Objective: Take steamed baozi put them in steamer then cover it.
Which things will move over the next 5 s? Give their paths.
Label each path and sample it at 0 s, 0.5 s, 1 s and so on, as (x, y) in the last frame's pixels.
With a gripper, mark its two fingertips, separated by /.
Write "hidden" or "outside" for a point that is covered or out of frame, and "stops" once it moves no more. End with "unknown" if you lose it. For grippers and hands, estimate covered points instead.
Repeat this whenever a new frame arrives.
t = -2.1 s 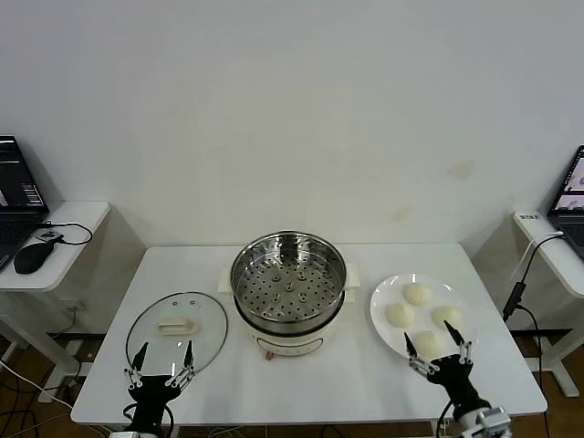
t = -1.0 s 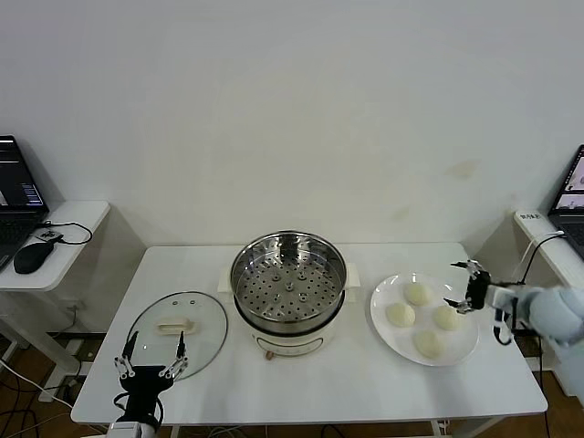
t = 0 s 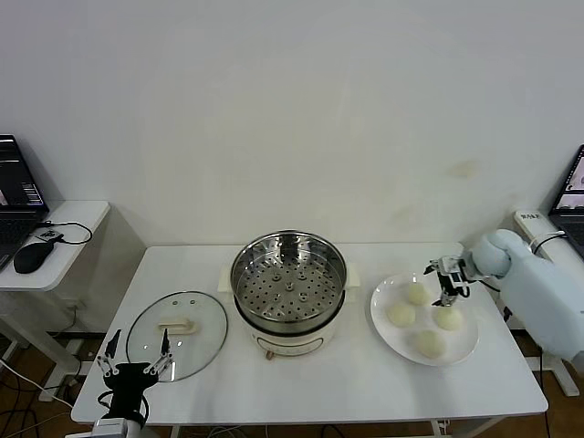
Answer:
white baozi: (417, 294) (417, 294) (417, 294) (419, 292) (407, 280) (374, 253) (341, 227) (307, 244) (292, 254) (291, 258) (292, 259)
robot's left gripper: (120, 327)/(167, 327) (116, 328)/(162, 328) (112, 328)/(159, 327) (112, 328)/(159, 327) (116, 325)/(163, 324) (109, 320)/(158, 320) (99, 315)/(148, 313) (94, 315)/(143, 313) (91, 315)/(141, 313) (90, 314)/(140, 311) (84, 307)/(135, 304)
robot's right gripper: (427, 276)/(433, 305) (425, 281)/(431, 307) (423, 284)/(428, 304) (425, 284)/(430, 302) (434, 260)/(438, 279) (402, 228)/(407, 249) (326, 217)/(336, 238) (295, 237)/(310, 253) (290, 244)/(307, 256) (286, 239)/(312, 257) (318, 206)/(338, 236)

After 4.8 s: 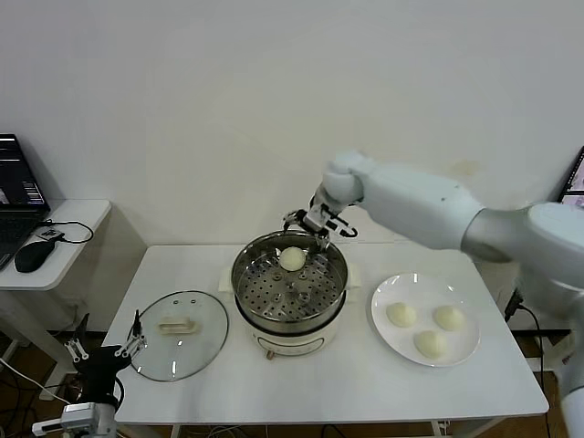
white baozi: (401, 315) (401, 315) (401, 315) (401, 315) (401, 311) (403, 300) (404, 289) (365, 266) (301, 246) (268, 265) (258, 276)
robot's left gripper: (87, 310)/(137, 307) (87, 303)/(138, 302) (94, 304)/(143, 303) (88, 307)/(138, 306) (82, 309)/(132, 307) (80, 310)/(130, 308) (80, 310)/(130, 308) (82, 304)/(132, 303) (74, 303)/(126, 301) (71, 303)/(123, 300) (69, 303)/(121, 300)
robot's right gripper: (298, 220)/(322, 244) (366, 217)/(381, 251) (417, 265)/(429, 299) (423, 291)/(432, 323) (407, 298)/(414, 328) (404, 302)/(409, 325) (409, 290)/(413, 309) (372, 227)/(375, 249) (296, 237)/(298, 259) (270, 257)/(270, 278) (266, 258)/(267, 287)

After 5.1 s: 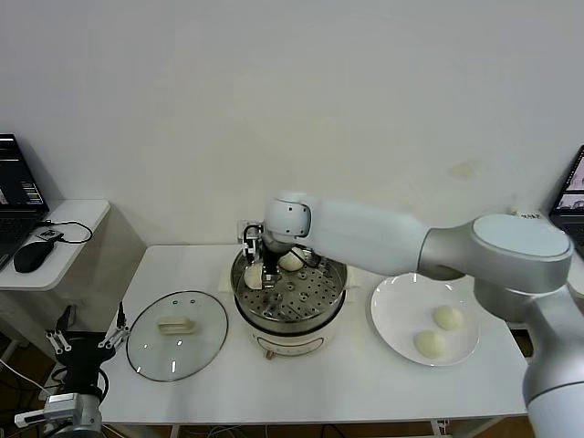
white baozi: (430, 344) (430, 344) (430, 344) (430, 344) (430, 344) (430, 344) (433, 330) (406, 261) (336, 261) (291, 279) (284, 298)
robot's left gripper: (69, 302)/(121, 299) (77, 299)/(128, 297) (84, 303)/(135, 302) (80, 308)/(131, 306) (75, 309)/(126, 307) (72, 309)/(124, 307) (72, 307)/(124, 306) (73, 304)/(125, 302) (63, 306)/(117, 303) (52, 306)/(107, 302) (48, 310)/(103, 305)
robot's right gripper: (268, 255)/(269, 286) (337, 241)/(346, 275) (415, 284)/(427, 318) (438, 319)/(451, 354) (439, 325)/(449, 358) (432, 331)/(439, 356) (435, 316)/(441, 339) (405, 244)/(410, 267) (320, 234)/(330, 258) (281, 273)/(301, 291) (278, 290)/(301, 302)

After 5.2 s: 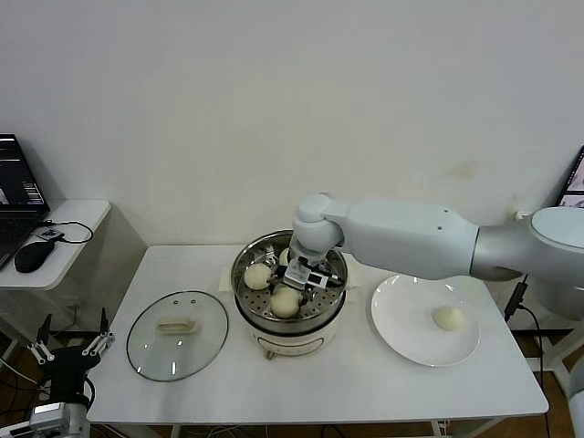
white baozi: (447, 318) (447, 318) (447, 318) (447, 318) (447, 318) (447, 318) (448, 317) (449, 311) (432, 276) (367, 249) (327, 257)
robot's left gripper: (48, 311)/(103, 305) (45, 308)/(101, 303) (56, 301)/(110, 297) (67, 302)/(120, 300) (64, 305)/(117, 303) (62, 306)/(115, 304) (62, 307)/(115, 305) (60, 308)/(113, 305) (62, 304)/(115, 302) (66, 301)/(119, 299) (63, 306)/(116, 303)
robot's right gripper: (275, 293)/(302, 306) (285, 259)/(315, 279) (363, 237)/(380, 269) (432, 272)/(445, 305) (457, 293)/(468, 325) (452, 299)/(462, 329) (448, 302)/(455, 328) (449, 303)/(455, 324) (441, 265)/(446, 287) (363, 224)/(368, 249) (322, 250)/(323, 274)

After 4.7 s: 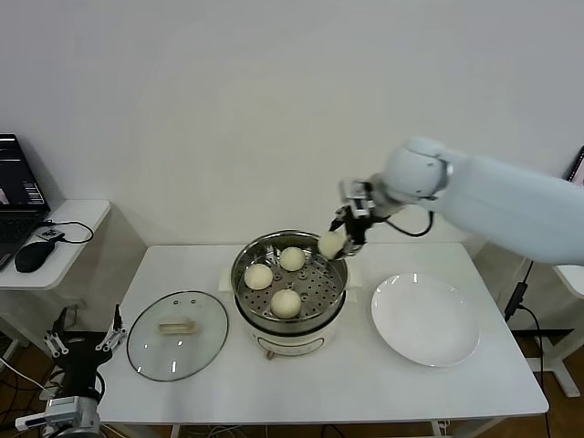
white baozi: (332, 245) (324, 266) (318, 278) stops
robot's left gripper: (65, 304)/(118, 301) (64, 306)/(116, 302) (63, 306)/(116, 302) (62, 304)/(114, 300) (66, 305)/(118, 303) (81, 307)/(130, 309) (101, 303)/(135, 319) (146, 313)/(159, 335) (168, 309)/(176, 332) (172, 297)/(179, 320) (171, 293)/(178, 315)
robot's right gripper: (335, 232)/(338, 257) (321, 259)/(321, 282) (325, 267)/(324, 289) (328, 246)/(325, 277) (340, 223)/(325, 255) (380, 215)/(350, 238) (464, 267)/(426, 273) (507, 304)/(466, 303) (521, 325)/(479, 322) (518, 335)/(476, 332) (511, 339)/(469, 336)

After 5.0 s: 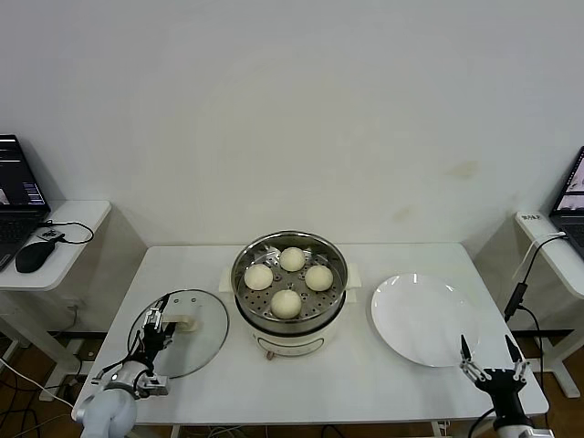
glass lid with cream handle: (178, 334) (178, 334) (176, 333) (170, 317) (163, 301) (157, 285) (205, 279) (246, 274) (261, 274) (277, 274) (289, 274)
robot's left gripper: (171, 293)/(178, 315) (173, 294)/(179, 311) (175, 305)/(176, 308) (164, 298)/(165, 299) (133, 278)/(134, 280) (147, 250)/(148, 252) (204, 245)/(205, 247) (245, 238)/(245, 240) (276, 235)/(276, 237) (288, 239)/(288, 241) (292, 242)/(292, 245)
robot's right gripper: (511, 339)/(469, 336) (504, 341)/(463, 338) (496, 340)/(456, 338) (485, 340)/(446, 339) (475, 340)/(436, 342) (461, 342)/(423, 345) (448, 341)/(410, 344) (445, 338)/(408, 341) (449, 341)/(411, 343) stops

